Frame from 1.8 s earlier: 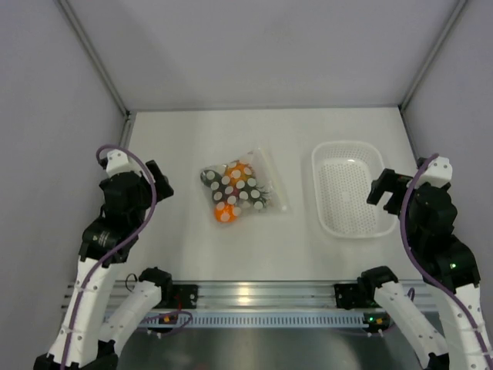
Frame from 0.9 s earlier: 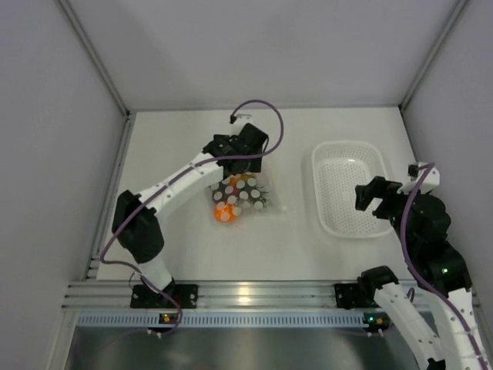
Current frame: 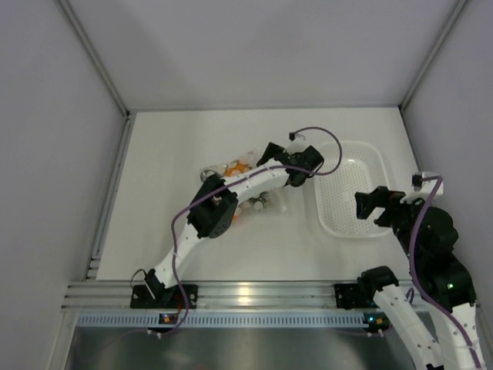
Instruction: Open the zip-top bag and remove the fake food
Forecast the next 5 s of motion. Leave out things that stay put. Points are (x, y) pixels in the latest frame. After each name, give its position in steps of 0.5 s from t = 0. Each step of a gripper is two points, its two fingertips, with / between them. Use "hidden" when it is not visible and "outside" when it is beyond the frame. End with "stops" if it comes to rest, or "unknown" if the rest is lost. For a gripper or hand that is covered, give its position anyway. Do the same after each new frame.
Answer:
clear polka-dot zip-top bag: (243, 187) (243, 187) (243, 186) (241, 181) (253, 167) (242, 173) (245, 178) (250, 182) (254, 192) (261, 205) (265, 215)
toy pineapple: (246, 183) (246, 183) (246, 183) (242, 177) hidden hidden (243, 167) (246, 170) (249, 184) (255, 196) (260, 206)
toy orange: (228, 212) (228, 212) (228, 212) (225, 211) (258, 189) (243, 196) (247, 199) (255, 201) (266, 214) (275, 229) (281, 239)
dark red toy fig: hidden hidden hidden (229, 193) hidden hidden hidden hidden hidden (271, 224) (274, 229)
dark green toy vegetable: (210, 179) (210, 178) (210, 178) hidden (257, 171) (238, 180) (240, 183) (245, 186) (251, 200) (259, 215) (264, 224)
robot's left gripper: (257, 164)/(277, 172) (256, 166)/(270, 171) (260, 169)/(261, 169) (253, 160)/(253, 160) (241, 135)/(241, 135) (238, 136)/(238, 136) (231, 140)/(231, 140) (229, 144)/(229, 144) (207, 155)/(236, 145) (238, 153)/(261, 175) (269, 181)/(271, 213)
robot's right gripper: (357, 192)/(388, 195) (353, 194)/(383, 195) (351, 194)/(380, 195) (321, 199)/(344, 193) (279, 205)/(293, 194) (253, 195)/(271, 184) (255, 183)/(262, 179) (257, 184)/(259, 183) (260, 195)/(261, 193) (270, 200)/(271, 198) (276, 209)/(277, 207)

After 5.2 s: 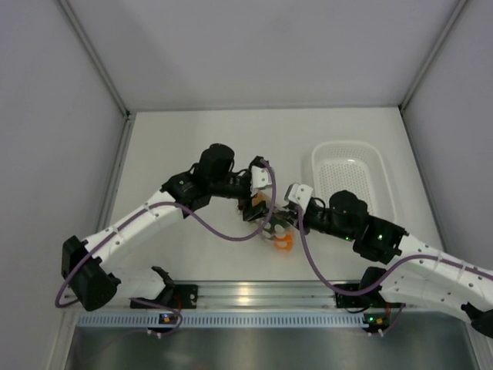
toy orange: (283, 241) (283, 241) (290, 244) (292, 246) (290, 248) (289, 245) (292, 244) stops
robot's left gripper: (272, 184)/(274, 213) (273, 201)/(273, 201) (270, 201)/(270, 201) (270, 203)/(270, 203) (270, 202)/(270, 202) (270, 202)/(270, 202) (270, 192)/(270, 208) (275, 189)/(274, 205) (278, 196)/(277, 206) (278, 202)/(278, 203) (272, 195)/(272, 196)
robot's right gripper: (277, 211)/(277, 209) (277, 210)/(279, 206) (282, 211)/(289, 200) (280, 207)/(283, 201) (277, 207)/(279, 203) (279, 203)/(279, 203) (273, 202)/(273, 202) (272, 205)/(272, 205) (271, 207)/(271, 207) (271, 207)/(271, 206) (276, 203)/(276, 203)

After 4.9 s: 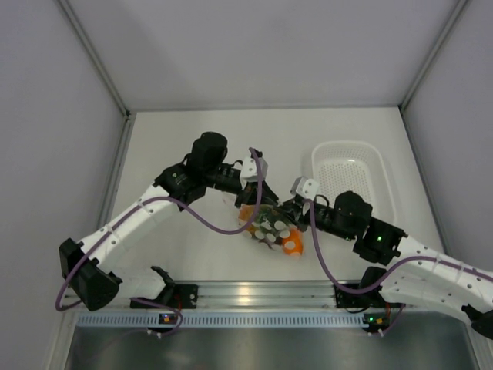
clear polka-dot zip-top bag: (267, 220) (274, 216) (278, 208) (281, 208) (277, 218) (275, 223) (275, 224) (264, 204) (250, 179) (240, 177) (244, 183)
toy pineapple: (260, 217) (266, 214) (271, 207) (275, 207) (270, 216) (268, 221) (268, 221) (259, 208) (248, 184) (236, 180) (244, 186)
toy orange: (292, 244) (300, 241) (307, 233) (310, 234) (305, 243) (304, 244) (303, 244) (293, 217) (257, 174) hidden hidden
dark red toy fig: (281, 235) (289, 233) (294, 226) (298, 227) (294, 235) (291, 238) (291, 238) hidden hidden hidden hidden
dark green toy vegetable: (262, 231) (269, 230) (274, 223) (278, 224) (273, 233) (270, 237) (270, 237) (257, 227) (236, 208) (211, 191) (221, 201)
dark purple toy fruit: (273, 240) (281, 237) (287, 231) (291, 231) (286, 239) (284, 243) (283, 243) (274, 225) hidden hidden hidden
robot's left gripper: (277, 200)/(277, 201) (257, 183)/(257, 184) (237, 173)/(237, 174) (231, 172)/(231, 173) (234, 172)/(235, 179) (251, 178)/(250, 192) (258, 186)/(256, 196) (257, 189)/(257, 189) (238, 158)/(238, 158) (244, 159)/(244, 159) (252, 162)/(252, 162)
robot's right gripper: (274, 205)/(274, 205) (285, 196)/(286, 196) (293, 190)/(293, 190) (297, 188)/(297, 187) (284, 199)/(284, 199) (277, 205)/(278, 205) (276, 205)/(276, 205) (277, 206)/(279, 201) (278, 196)/(291, 182) (268, 176)/(282, 172) (273, 169)/(283, 170)

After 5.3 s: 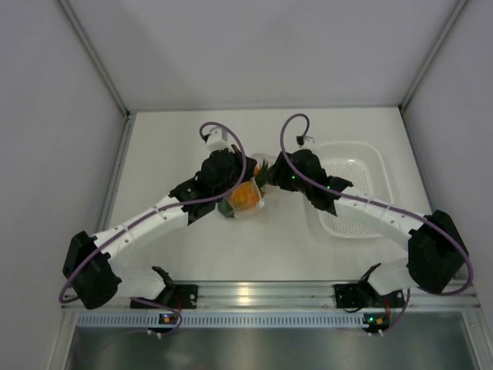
clear polka-dot zip-top bag: (246, 187) (247, 188) (248, 190) (249, 191) (257, 191) (261, 193) (261, 194) (265, 190) (265, 181) (255, 178) (242, 180)
toy pineapple: (249, 190) (250, 190) (251, 191) (254, 193) (261, 194) (264, 190) (267, 174) (280, 151) (300, 138) (299, 140) (283, 152)
toy orange: (253, 172) hidden hidden hidden (248, 188) (257, 193) (258, 192) (266, 182) (271, 171) (257, 170) (235, 176)
dark red toy fig: hidden hidden hidden hidden hidden hidden hidden (276, 195) (279, 182) (265, 181) (244, 187)
dark green toy vegetable: (227, 207) (229, 210) (231, 214) (235, 218) (245, 224) (250, 226) (251, 226) (259, 220) (263, 210) (247, 207) (226, 211)
dark purple toy fruit: hidden hidden (231, 199) (233, 202) (245, 209) (253, 213) (257, 212) (266, 202) (268, 190) (252, 189) (231, 194)
robot's left gripper: (254, 161)/(254, 161) (256, 161)/(256, 161) (257, 163)/(257, 163) (245, 163)/(245, 163) (237, 160)/(237, 160) (247, 167)/(247, 167) (244, 171)/(244, 171) (234, 168)/(234, 168) (226, 158)/(226, 158) (223, 153)/(223, 153) (233, 157)/(233, 157)
robot's right gripper: (267, 174)/(279, 177) (256, 168)/(270, 173) (253, 166)/(258, 167) (258, 165)/(258, 165) (258, 171)/(258, 171) (262, 161)/(262, 161) (269, 146)/(269, 146) (293, 125)/(294, 125) (342, 110)/(343, 111) (325, 117)/(325, 117) (305, 125)/(306, 125)

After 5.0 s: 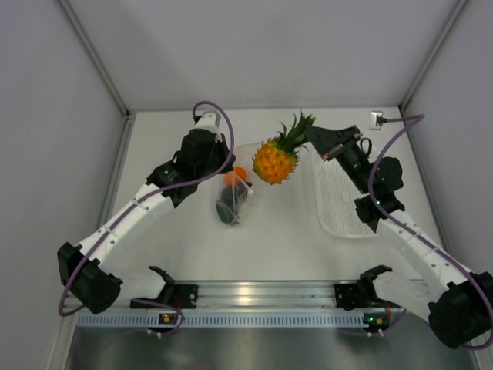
clear polka-dot zip-top bag: (242, 180) (242, 179) (244, 181) (245, 183) (243, 186) (243, 186) (241, 186) (238, 189) (236, 191) (235, 194) (236, 197)
toy pineapple: (280, 153) (324, 140) (343, 150) (337, 159) (338, 167) stops
dark purple toy fruit: (231, 194) (230, 193) (233, 192) (236, 192) (233, 198) (233, 198) (232, 197) (230, 198) (230, 200) (228, 202) (227, 204)
robot's left gripper: (233, 157)/(233, 157) (229, 155)/(229, 155) (228, 156)/(228, 156) (229, 160)/(229, 160) (229, 163)/(229, 163) (229, 163)/(229, 163) (229, 165)/(229, 165) (226, 166)/(226, 166) (225, 172)/(225, 172) (219, 171)/(219, 171) (219, 179)/(219, 179)
robot's right gripper: (305, 124)/(306, 124) (357, 111)/(357, 111) (357, 130)/(358, 130) (349, 137)/(350, 138) (340, 138)/(368, 144) (327, 124)/(354, 129) (266, 157)/(279, 157) (235, 170)/(244, 169) (231, 180)/(241, 180) (232, 186)/(244, 185) (237, 197)/(251, 195)

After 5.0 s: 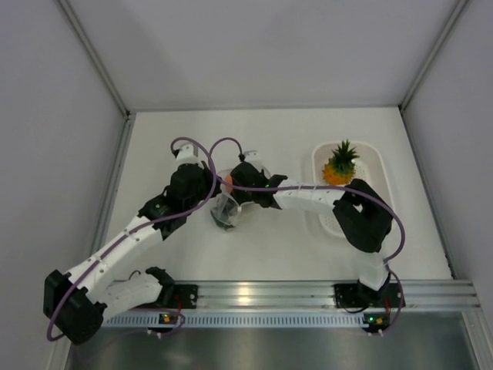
robot's right gripper: (237, 197)/(251, 195) (237, 203)/(252, 200) (238, 201)/(250, 199) (234, 194)/(247, 191) (234, 181)/(248, 176) (316, 140)/(332, 142) (367, 167)/(381, 172) (361, 174)/(381, 181) (353, 168)/(368, 173) (273, 177)/(285, 175) (227, 183)/(239, 178)

